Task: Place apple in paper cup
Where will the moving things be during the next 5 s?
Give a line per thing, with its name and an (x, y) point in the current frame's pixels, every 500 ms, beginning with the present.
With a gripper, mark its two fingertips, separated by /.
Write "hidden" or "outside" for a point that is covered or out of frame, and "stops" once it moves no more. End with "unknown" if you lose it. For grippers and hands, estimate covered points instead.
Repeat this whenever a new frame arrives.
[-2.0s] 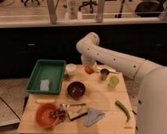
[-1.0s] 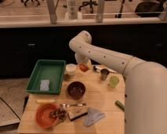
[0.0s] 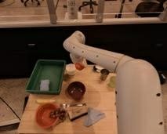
red apple: (80, 66) (79, 66) (78, 65) (77, 65) (76, 65) (74, 65) (74, 65) stops
robot gripper: (75, 64)/(86, 66) (73, 64)/(84, 65) (72, 64)/(83, 65) (72, 64)/(83, 65) (70, 64)/(81, 65) (69, 64)/(80, 65) (68, 63)/(79, 64) stops

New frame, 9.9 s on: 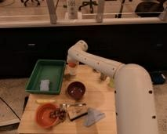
red apple: (72, 64) (73, 64) (73, 64) (73, 64) (71, 63) (72, 63) (71, 66) (73, 67) (74, 67) stops
robot gripper: (68, 63)/(77, 64) (68, 63)/(78, 65) (68, 63)/(78, 65) (68, 63)/(78, 65) (67, 62)/(76, 64) (67, 61)/(76, 64) (66, 60)/(79, 64) (68, 60)/(80, 63) (68, 59)/(81, 63) (67, 59)/(83, 63) (69, 59)/(82, 63)

